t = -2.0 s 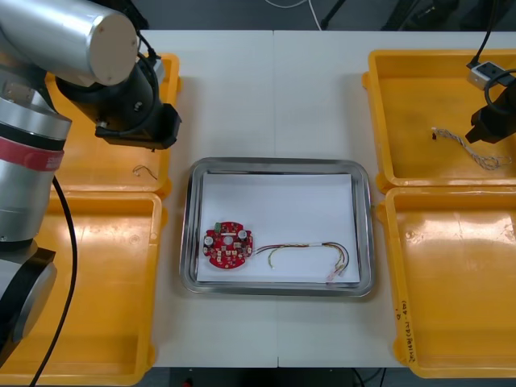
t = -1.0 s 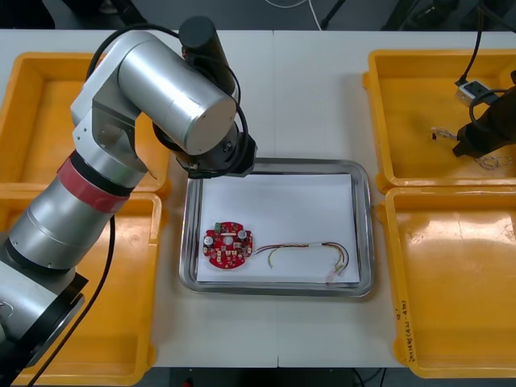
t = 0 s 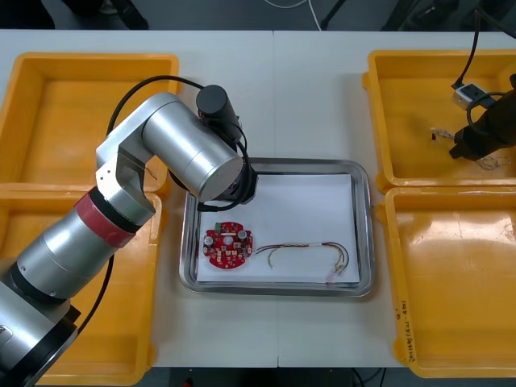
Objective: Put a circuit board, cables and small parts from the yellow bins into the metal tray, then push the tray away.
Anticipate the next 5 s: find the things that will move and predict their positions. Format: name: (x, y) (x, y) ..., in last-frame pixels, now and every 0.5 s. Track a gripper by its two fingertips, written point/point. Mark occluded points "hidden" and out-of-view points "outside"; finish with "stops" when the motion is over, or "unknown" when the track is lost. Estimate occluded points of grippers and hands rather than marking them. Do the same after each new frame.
twisted grey cable: (472, 150) (472, 150) (470, 149) (478, 141) (486, 133) (501, 119) (476, 107) (422, 118) (371, 144) (328, 166) (313, 188)
left gripper: (223, 192)/(229, 196) (221, 190)/(230, 197) (218, 186)/(233, 198) (187, 163)/(200, 176) (157, 141)/(168, 155) (124, 121)/(133, 137) (108, 117)/(115, 133) (107, 121)/(114, 137) (108, 124)/(115, 140) (118, 133)/(125, 148) (129, 147)/(137, 162)
right gripper: (452, 155)/(464, 142) (456, 152)/(464, 142) (462, 147)/(465, 143) (475, 141)/(479, 137) (489, 136)/(492, 131) outside (459, 105)/(462, 100) (428, 120)/(431, 115) (376, 144)/(378, 139) (330, 166)/(333, 161) (311, 189)/(313, 184)

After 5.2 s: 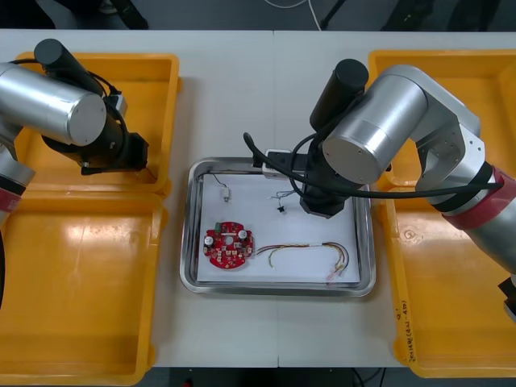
small silver motor with wires: (144, 172) (144, 172) (144, 172) (144, 172) (138, 168) (119, 164) (104, 158) (99, 156) stops
twisted grey cable: (313, 198) (313, 204) (314, 209) stops
left gripper: (133, 153)/(141, 168) (136, 161)/(144, 175) (138, 163)/(146, 177) (138, 167)/(141, 173) (122, 164)/(125, 169) (104, 156)/(107, 161) (89, 151)/(91, 157) (83, 148)/(86, 155) (84, 144)/(87, 153) (87, 139)/(91, 149) (91, 133)/(95, 145)
right gripper: (309, 199)/(311, 194) (309, 207)/(311, 202) (309, 214)/(311, 209) (307, 218)/(313, 205) (309, 214)/(315, 201) (320, 184)/(327, 170) (356, 154)/(364, 140) (413, 156)/(420, 142) (474, 179)/(479, 164) (484, 187)/(488, 174) (495, 196)/(498, 184)

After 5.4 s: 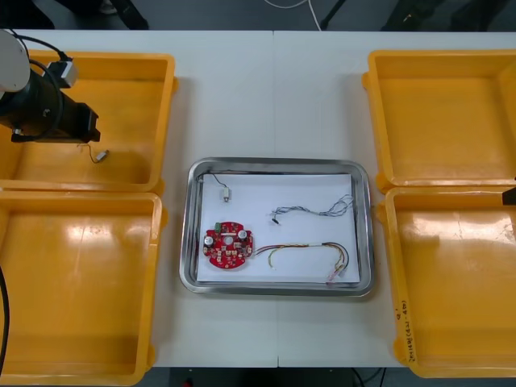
small silver motor with wires: (99, 156) (99, 156) (99, 156) (99, 156) (98, 159) (97, 163) (94, 163) (95, 157) (140, 146) (196, 161) hidden
left gripper: (93, 128)/(98, 141) (102, 136)/(106, 149) (109, 143)/(112, 157) (110, 148)/(113, 162) (107, 153)/(110, 164) (104, 158)/(107, 165) (98, 159)/(102, 164) (100, 153)/(104, 157) (146, 141)/(150, 145) (202, 156)/(206, 160) (231, 176)/(235, 180)

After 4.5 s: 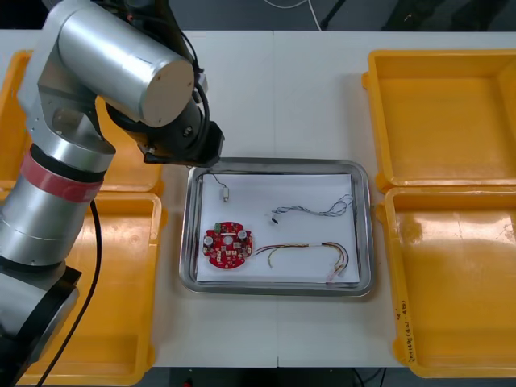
small silver motor with wires: (196, 161) hidden hidden hidden hidden (226, 197) stops
left gripper: (202, 156)/(206, 160) (231, 176)/(235, 180) (231, 189)/(235, 193) (218, 173)/(225, 180) (206, 157)/(215, 167) (193, 141)/(205, 154) (138, 125)/(147, 138) (86, 118)/(92, 132) (54, 146)/(59, 161) (50, 160)/(54, 173) (45, 173)/(49, 186)
right gripper: outside outside outside outside outside outside outside outside (491, 205)/(492, 193) (410, 214)/(414, 200) (328, 223)/(337, 207)

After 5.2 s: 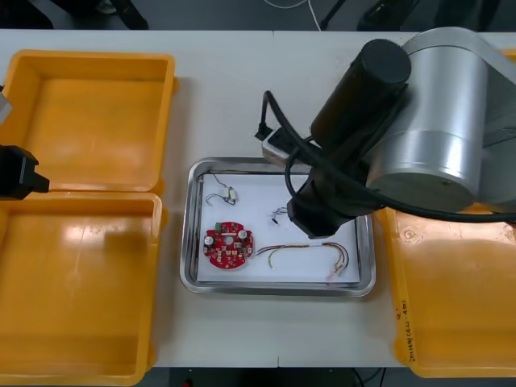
small silver motor with wires: (224, 191) hidden (224, 191) (224, 191) (224, 191) (224, 190) (223, 183) (223, 176) (223, 163) (223, 143) (220, 119)
small silver motor with wires: (226, 197) (226, 197) (226, 197) (226, 197) (226, 197) (226, 195) (225, 189) (224, 183) (224, 170) (224, 150) (221, 126)
twisted grey cable: (314, 209) hidden hidden (314, 209) (314, 209) (313, 208) (312, 203) (310, 197) (309, 185) (307, 166) (301, 140)
metal tray lined with paper: (277, 227) (277, 227) (277, 227) (277, 227) (277, 227) (277, 225) (275, 219) (274, 212) (273, 198) (271, 178) (266, 150)
red circuit board: (228, 245) (228, 245) (228, 245) (228, 245) (228, 245) (228, 244) (227, 237) (225, 230) (225, 215) (224, 194) (221, 166)
multicoloured wire harness: (305, 256) (305, 256) hidden hidden (305, 256) (304, 254) (303, 249) (301, 243) (300, 229) (298, 207) (292, 179)
right gripper: (296, 227)/(306, 210) (275, 256)/(281, 238) (281, 285)/(284, 267) (283, 295)/(284, 277) (281, 299)/(282, 281) (281, 299)/(282, 284) (280, 290)/(280, 279) (278, 281)/(278, 274) (277, 265)/(277, 259) (276, 241)/(276, 236) (272, 211)/(272, 206)

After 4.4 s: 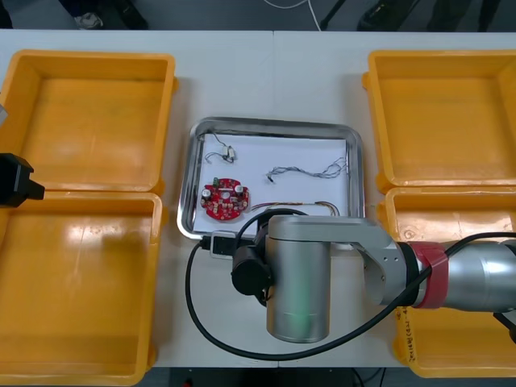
small silver motor with wires: (223, 148) (220, 124) (217, 104) (219, 88) (227, 69) (230, 55) stops
small silver motor with wires: (225, 155) (222, 131) (219, 110) (221, 94) (229, 76) (231, 60) stops
twisted grey cable: (308, 171) (302, 145) (297, 121) (298, 102) (304, 85) (305, 73) stops
metal tray lined with paper: (272, 183) (267, 156) (264, 131) (268, 112) (273, 92) (273, 78) stops
red circuit board: (225, 199) (221, 172) (219, 149) (223, 131) (231, 111) (231, 94) stops
multicoloured wire harness: (299, 213) (293, 185) (289, 159) (292, 139) (298, 120) (298, 106) (294, 102) (294, 104) (294, 105) hidden hidden
right gripper: (277, 248)/(277, 242) (272, 217)/(272, 212) (271, 189)/(271, 183) (276, 165)/(276, 160) (281, 143)/(281, 138) (280, 129)/(280, 123) (277, 123)/(277, 118) (275, 129)/(277, 118) (276, 134)/(277, 120) (275, 136)/(277, 121) (294, 157)/(299, 141)

